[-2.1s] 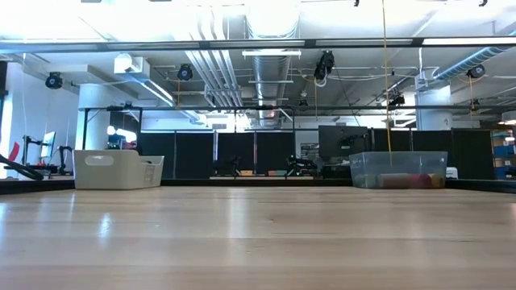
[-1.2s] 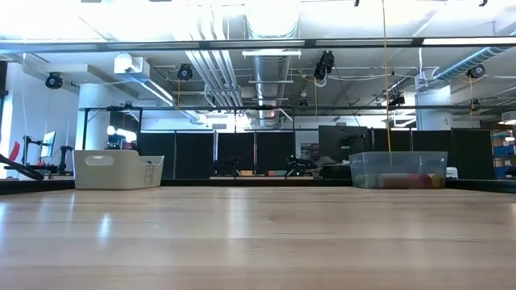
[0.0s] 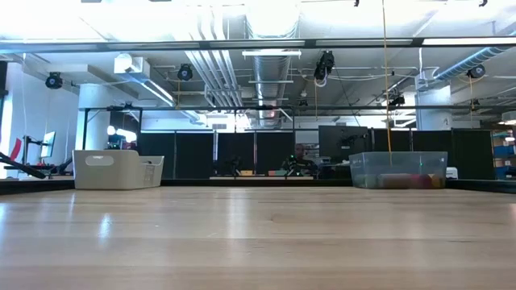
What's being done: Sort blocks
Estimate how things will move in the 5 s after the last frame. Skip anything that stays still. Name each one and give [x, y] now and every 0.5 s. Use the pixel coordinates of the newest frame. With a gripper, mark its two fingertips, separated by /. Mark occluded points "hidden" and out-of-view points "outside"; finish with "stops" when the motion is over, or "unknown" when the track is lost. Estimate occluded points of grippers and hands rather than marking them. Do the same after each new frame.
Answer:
right gripper: outside outside [353, 6]/[358, 30] [400, 60]/[419, 75] outside outside outside outside outside outside outside

